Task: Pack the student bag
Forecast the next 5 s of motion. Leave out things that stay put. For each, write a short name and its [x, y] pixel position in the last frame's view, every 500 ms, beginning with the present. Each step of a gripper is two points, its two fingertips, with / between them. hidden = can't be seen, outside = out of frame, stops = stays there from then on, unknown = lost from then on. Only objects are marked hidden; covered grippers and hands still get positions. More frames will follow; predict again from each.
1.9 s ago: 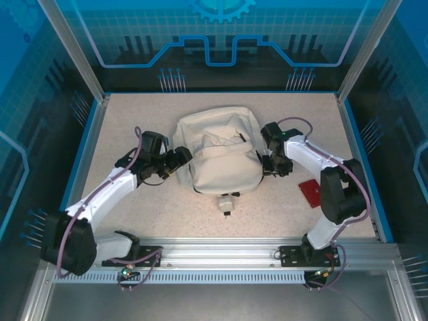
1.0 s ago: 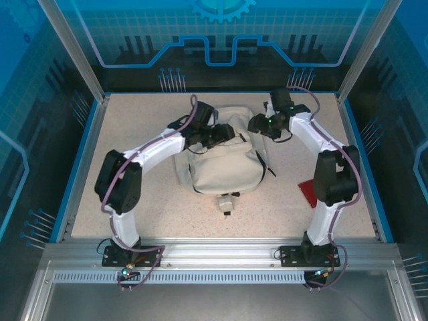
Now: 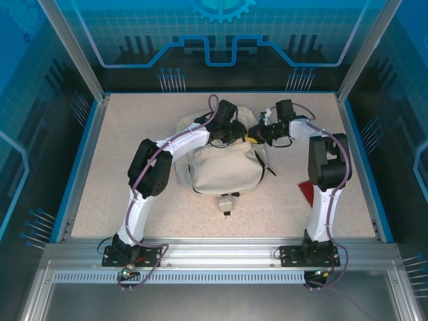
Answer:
small red notebook: [313, 193] [313, 193] [313, 193] [313, 193] [313, 193] [305, 189] [294, 184] [293, 184] [286, 184] [282, 180] [280, 179]
robot's left gripper: [240, 136]/[244, 134] [241, 135]/[242, 135] [216, 145]/[217, 145] [190, 151]/[190, 151] [178, 151]/[197, 143] [174, 154]/[195, 146] [175, 156]/[196, 148] [176, 156]/[197, 148] [178, 157]/[198, 148] stops
robot's right gripper: [245, 138]/[245, 138] [245, 138]/[245, 138] [253, 141]/[253, 141] [250, 145]/[250, 145] [286, 158]/[302, 166] [291, 177]/[306, 188] [276, 162]/[292, 170] [288, 169]/[308, 181] [278, 179]/[294, 189] [283, 179]/[294, 186] [284, 180]/[289, 183]

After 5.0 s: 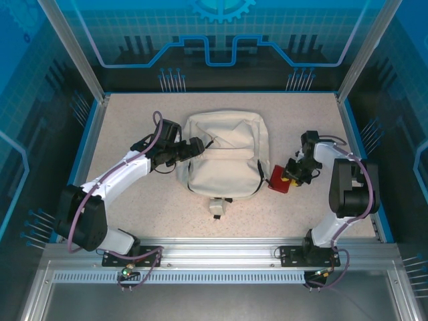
small red notebook: [280, 179] [284, 162] [253, 152] [248, 146] [242, 139] [243, 140] [245, 151] [243, 157] [236, 163] [231, 165] [231, 159]
robot's left gripper: [180, 157]/[200, 149] [185, 157]/[205, 149] [227, 157]/[242, 152] [238, 155]/[240, 154] [235, 145]/[236, 144] [225, 149]/[232, 140] [213, 139]/[225, 134] [217, 144]/[227, 141] [221, 142]/[222, 142] [221, 134]/[222, 134] [221, 133]/[222, 133]
robot's right gripper: [284, 180]/[289, 183] [290, 164]/[293, 166] [259, 154]/[262, 156] [250, 147]/[254, 152] [243, 136]/[248, 144] [247, 138]/[248, 139] [247, 157]/[248, 157] [246, 158]/[247, 159] [244, 163]/[245, 164] [234, 166]/[235, 167] [235, 160]/[235, 160]

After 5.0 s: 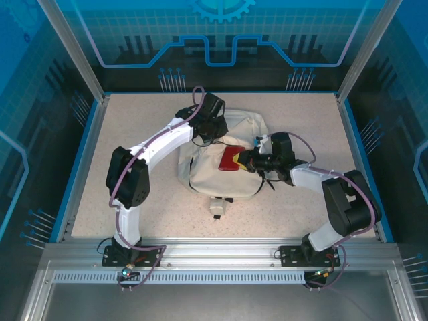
small red notebook: [231, 159] [235, 148] [233, 147] [231, 145] [229, 141] [228, 139] hidden hidden hidden hidden hidden
robot's left gripper: [221, 133]/[222, 133] [222, 134]/[223, 134] [222, 135]/[222, 135] [221, 136]/[222, 136] [219, 134]/[219, 134] [219, 136]/[220, 136] [219, 136]/[220, 136] [207, 132]/[217, 125] [169, 155]/[180, 144] [164, 167]/[175, 156] [183, 160]/[192, 149]
robot's right gripper: [235, 160]/[236, 160] [237, 149]/[238, 150] [229, 144]/[232, 149] [232, 150]/[232, 151] [228, 139]/[229, 143] [230, 155]/[232, 157] [222, 143]/[222, 143] [225, 151]/[230, 153] [202, 139]/[213, 137] [206, 145]/[213, 142] [209, 144]/[209, 144]

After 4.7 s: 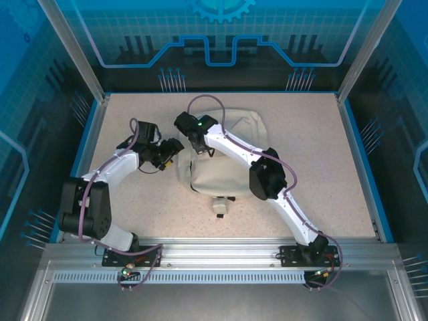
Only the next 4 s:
robot's left gripper: [172, 161]/[182, 150] [191, 155]/[198, 145] [199, 150]/[199, 149] [195, 150]/[195, 149] [172, 151]/[186, 139] [124, 156]/[146, 146] [134, 155]/[157, 152] [136, 151]/[159, 149] unknown
robot's right gripper: [209, 144]/[211, 144] [207, 142]/[207, 142] [212, 141]/[212, 141] [253, 141]/[253, 141] [251, 131]/[277, 132] [294, 146]/[320, 150] [284, 152]/[308, 152] [277, 152]/[300, 150] unknown

